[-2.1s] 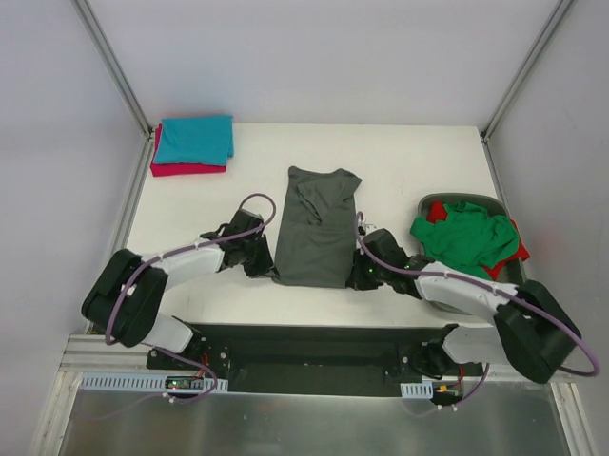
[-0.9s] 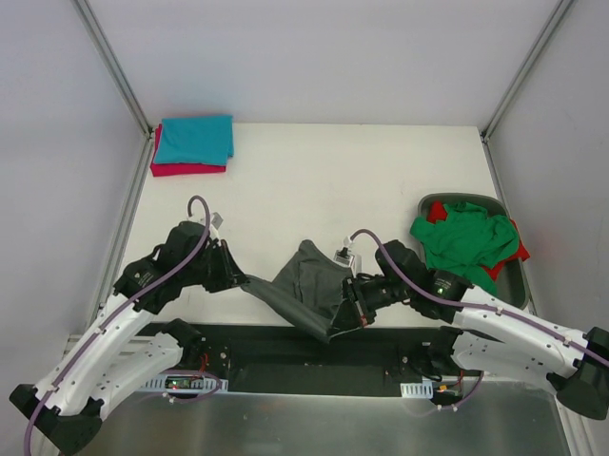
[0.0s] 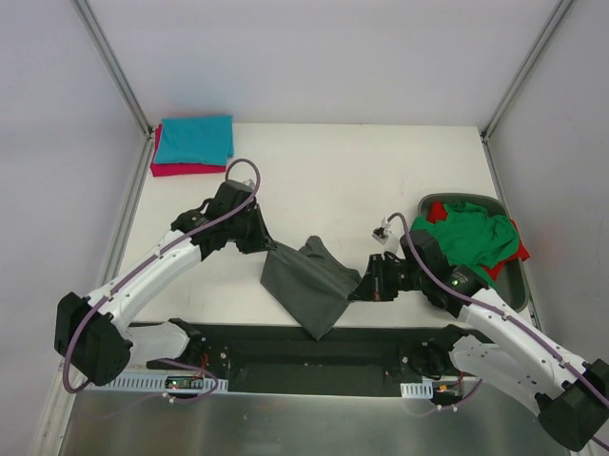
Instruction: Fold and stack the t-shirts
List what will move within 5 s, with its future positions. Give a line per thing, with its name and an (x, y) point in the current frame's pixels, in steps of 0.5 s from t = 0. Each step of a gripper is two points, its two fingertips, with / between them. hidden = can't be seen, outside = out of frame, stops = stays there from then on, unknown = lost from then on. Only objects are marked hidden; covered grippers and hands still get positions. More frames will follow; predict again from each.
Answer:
dark grey t-shirt: (310, 286) (316, 280) (320, 276) (319, 275) (318, 273) (317, 272) (316, 272) (315, 272) (313, 273) (306, 276) (306, 276)
robot's left gripper: (274, 245)/(274, 245) (292, 234)/(293, 234) (300, 234)/(301, 234) (277, 234)/(307, 226) (289, 236)/(319, 229) (293, 245)/(321, 237) (274, 259)/(303, 250) (262, 269)/(291, 260) (257, 277)/(287, 268) (268, 269)/(293, 260) (267, 270)/(295, 259)
robot's right gripper: (350, 298)/(350, 298) (363, 288)/(363, 288) (371, 280)/(371, 280) (366, 277)/(378, 279) (341, 268)/(359, 269) (340, 258)/(359, 264) (342, 250)/(360, 256) (345, 267)/(363, 265) (340, 263)/(366, 261) (334, 262)/(337, 262) (337, 264)/(337, 264)

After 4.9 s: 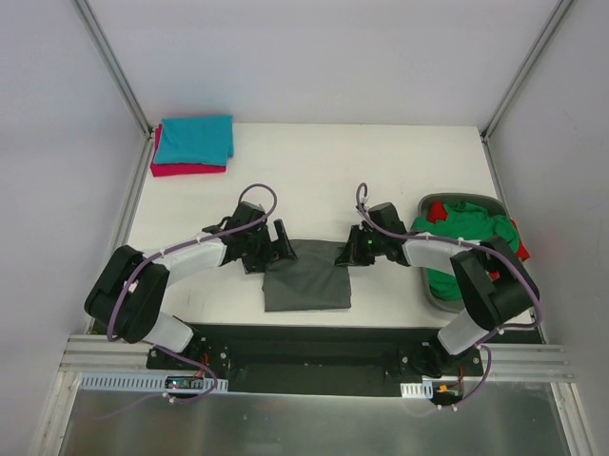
dark grey t-shirt: (306, 276) (306, 276) (309, 276) (316, 278) (316, 276) (291, 245) (259, 203) (232, 156) (215, 136) (205, 128) (201, 118)
robot's left gripper: (267, 269)/(295, 259) (262, 275)/(290, 264) (251, 281)/(281, 272) (277, 278)/(297, 274) (294, 276)/(295, 276) (265, 236)/(266, 236) (234, 189)/(235, 190) (218, 139)/(220, 140) (204, 113)/(205, 113) (191, 110)/(193, 110) (190, 101)/(191, 102)
robot's right gripper: (336, 262)/(336, 262) (335, 262)/(337, 263) (336, 261)/(352, 261) (350, 267)/(375, 267) (359, 263)/(384, 264) (369, 263)/(396, 263) (377, 261)/(406, 261) stops

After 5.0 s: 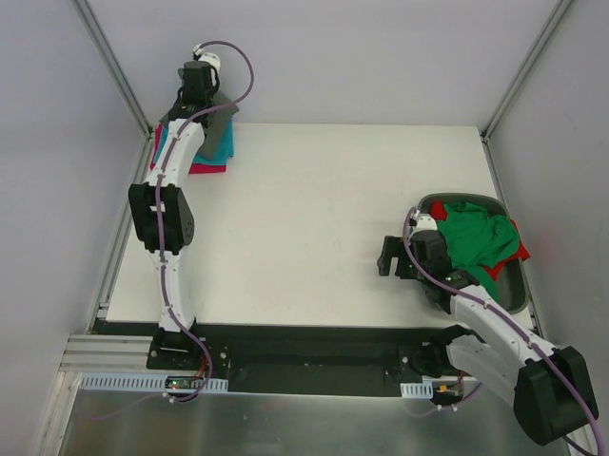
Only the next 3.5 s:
dark grey t-shirt: (201, 118) (210, 117) (222, 114) (220, 119) (208, 126) (198, 131) (196, 133) (195, 135)
robot's left gripper: (189, 101)/(191, 101) (201, 102)/(202, 103) (212, 97)/(214, 98) (206, 107)/(208, 108) (192, 111)/(193, 111) (177, 123)/(179, 123) (160, 121)/(190, 120) (187, 117)/(223, 108)

